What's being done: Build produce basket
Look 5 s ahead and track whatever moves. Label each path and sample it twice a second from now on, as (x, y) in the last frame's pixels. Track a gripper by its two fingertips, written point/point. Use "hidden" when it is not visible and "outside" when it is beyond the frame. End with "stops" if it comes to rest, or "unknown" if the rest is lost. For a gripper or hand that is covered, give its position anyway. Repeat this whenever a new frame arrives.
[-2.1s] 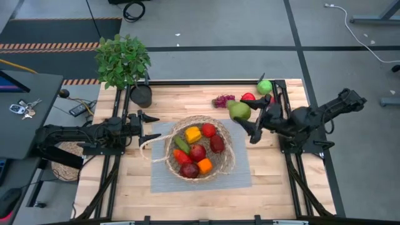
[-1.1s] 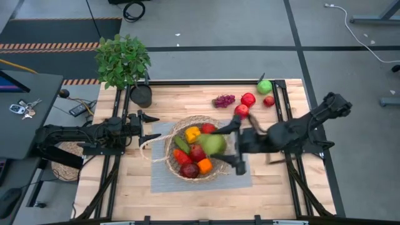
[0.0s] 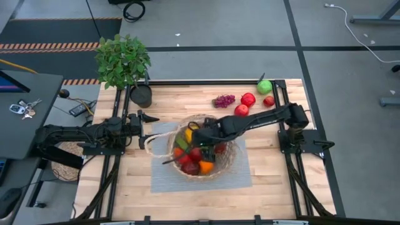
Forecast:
large red apple: (241, 111) (241, 111) (241, 111) (241, 111) (241, 111) (240, 111) (239, 111) (238, 109) (246, 108) (261, 108) (258, 121)
robot's right gripper: (202, 151)/(203, 136) (206, 155)/(206, 138) (204, 140)/(206, 121) (230, 118)/(237, 104) (236, 111)/(245, 102) (237, 114)/(247, 105) (232, 114)/(242, 105) (233, 113)/(242, 105) (232, 102)/(236, 94) (265, 113)/(255, 100) (261, 130)/(252, 112)

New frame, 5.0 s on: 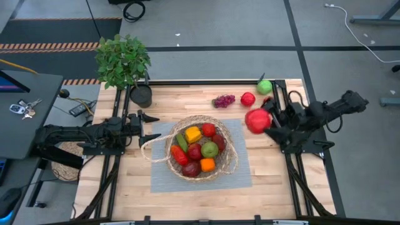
large red apple: (258, 121) (231, 139) (227, 147) (229, 142) (213, 141) (199, 149) (191, 148) hidden (198, 148) (194, 153) (185, 153)
robot's right gripper: (261, 130)/(252, 112) (229, 150)/(232, 129) (220, 152)/(223, 138) (227, 150)/(233, 126) (211, 153)/(214, 133) (195, 158)/(197, 139) (191, 157)/(191, 141) (197, 162)/(195, 144) (198, 158)/(197, 138) (204, 156)/(203, 136) (189, 131)/(190, 111)

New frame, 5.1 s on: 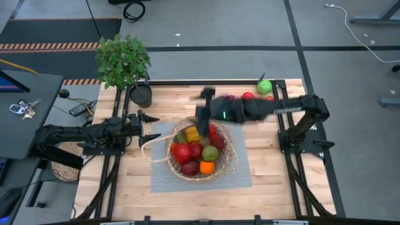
large red apple: (182, 153) (181, 141) (181, 137) stops
red pomegranate: (248, 99) (248, 99) (248, 99) (248, 99) (249, 102) (247, 103) (239, 100) (230, 96) (216, 101) (197, 111) (187, 122)
robot's right gripper: (187, 118)/(190, 99) (210, 83)/(217, 69) (229, 93)/(237, 83) (238, 96)/(247, 88) (240, 103)/(250, 97) (239, 103)/(249, 96) (225, 86)/(232, 78) (222, 92)/(223, 79) (203, 108)/(204, 89) (173, 121)/(175, 100) (177, 132)/(177, 112)

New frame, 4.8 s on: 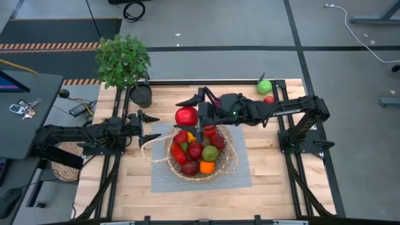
red pomegranate: (186, 117) (188, 130) (189, 141) (191, 147) (193, 153) stops
robot's right gripper: (174, 125)/(176, 105) (182, 143)/(180, 123) (183, 155)/(179, 137) (188, 153)/(185, 138) (187, 154)/(185, 136) (187, 120)/(192, 102) (217, 92)/(227, 80) (245, 93)/(258, 88) (261, 99)/(273, 95) (261, 104)/(273, 99) (262, 107)/(274, 102)

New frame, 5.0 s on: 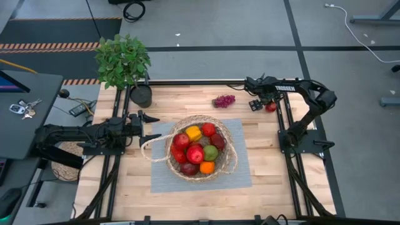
small red-yellow apple: (271, 107) (270, 106) (270, 106) (269, 107) (261, 110) (242, 116) (223, 123) (213, 136) (207, 150) (208, 148) (207, 154)
robot's right gripper: (262, 107)/(274, 102) (264, 110)/(277, 104) (263, 108)/(276, 103) (265, 109)/(275, 105) (258, 110)/(267, 105) (230, 106)/(237, 100) (218, 128)/(221, 115) (211, 147)/(212, 132) (206, 157)/(207, 142) (207, 154)/(208, 139) (207, 159)/(206, 147)

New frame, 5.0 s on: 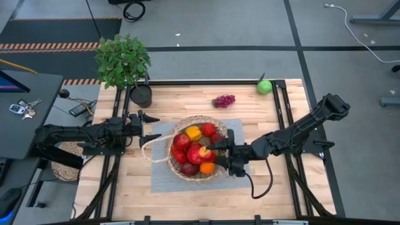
red pomegranate: (195, 154) (195, 154) (195, 154) (194, 154) (190, 154) (187, 154) stops
small red-yellow apple: (207, 154) (207, 151) (201, 141) (198, 140) (199, 154) (200, 167) (200, 173) stops
robot's right gripper: (207, 159)/(206, 147) (207, 156)/(206, 145) (204, 139)/(208, 125) (194, 151)/(195, 137) (199, 163)/(194, 148) (201, 148)/(199, 129) (220, 98)/(227, 83) (247, 75)/(259, 66) (254, 80)/(266, 72) (257, 88)/(268, 79) (259, 90)/(271, 81)

